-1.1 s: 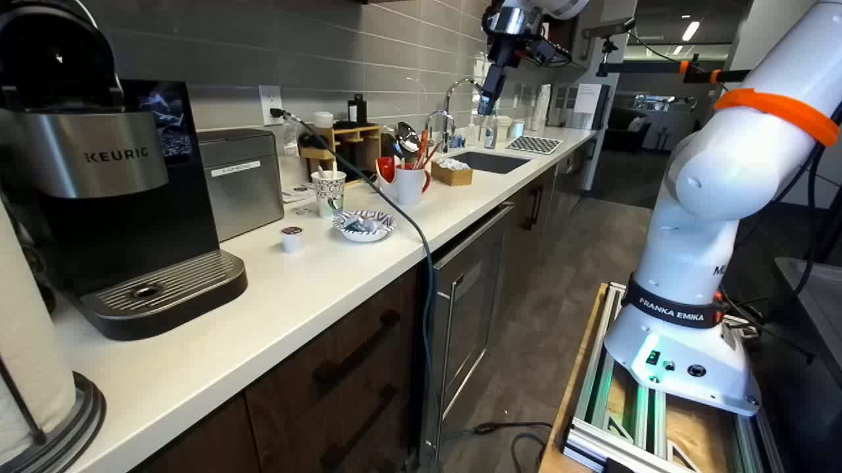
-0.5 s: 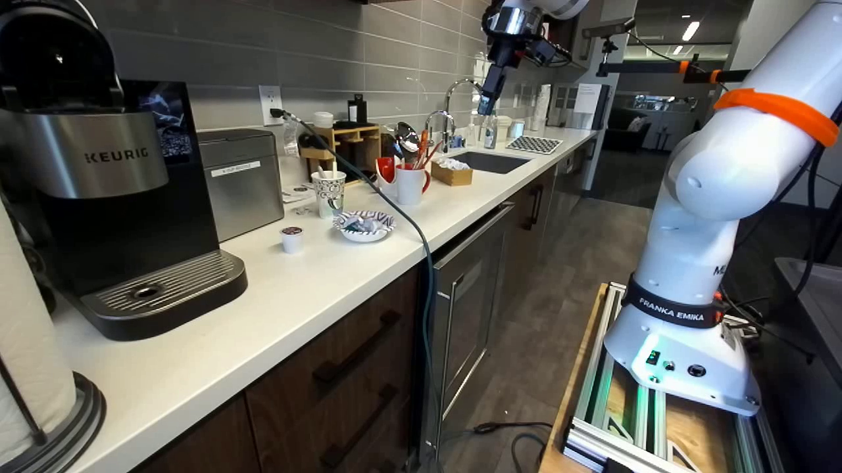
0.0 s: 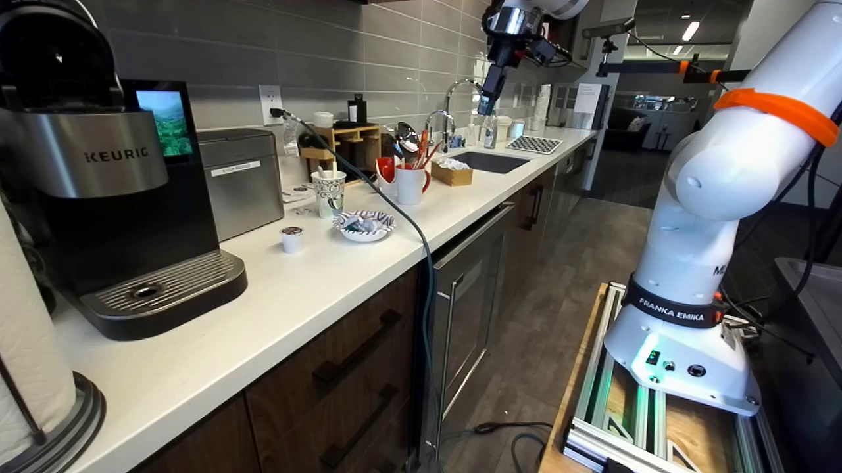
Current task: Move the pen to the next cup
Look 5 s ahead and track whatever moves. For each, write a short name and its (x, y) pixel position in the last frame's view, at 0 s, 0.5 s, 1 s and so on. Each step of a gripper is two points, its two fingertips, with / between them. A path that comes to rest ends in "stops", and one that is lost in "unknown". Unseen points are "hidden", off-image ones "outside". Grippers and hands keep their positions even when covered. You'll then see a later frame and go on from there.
gripper: (486, 115)/(482, 115) (455, 96)/(452, 99) (394, 66)/(390, 74) (349, 68)/(351, 79) (344, 88)/(340, 95) (331, 141)/(311, 146) (338, 150)/(315, 157) (330, 162)/(300, 162) (338, 164)/(309, 162) (320, 158)/(300, 156) (331, 159)/(312, 160)

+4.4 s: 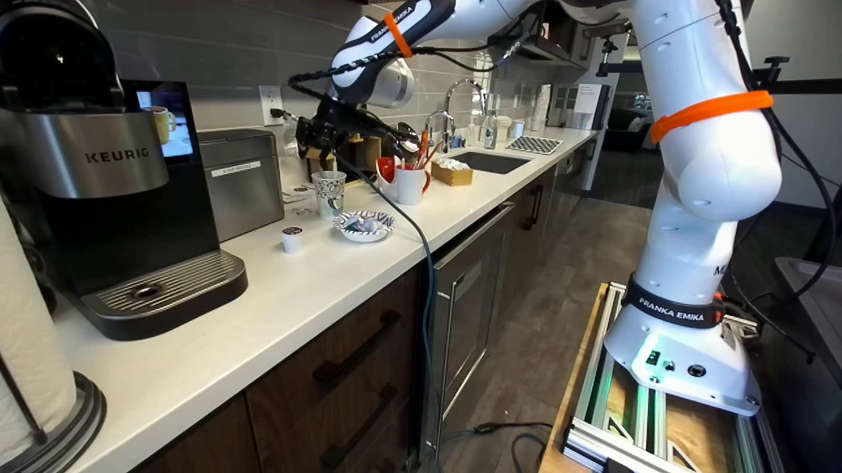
white pen: (333, 185) (333, 185) (333, 185) (333, 185) (332, 185) (332, 176) (333, 164) (360, 152) (392, 139) (422, 127) (417, 121)
gripper: (321, 159)/(302, 157) (331, 158)/(312, 159) (325, 160)/(307, 162) (324, 167)/(307, 169) (326, 168)/(315, 169) (322, 167)/(318, 168) (326, 147)/(321, 147) (335, 122)/(331, 121) (393, 120)/(389, 119) (425, 122)/(421, 120) (421, 114)/(417, 112)

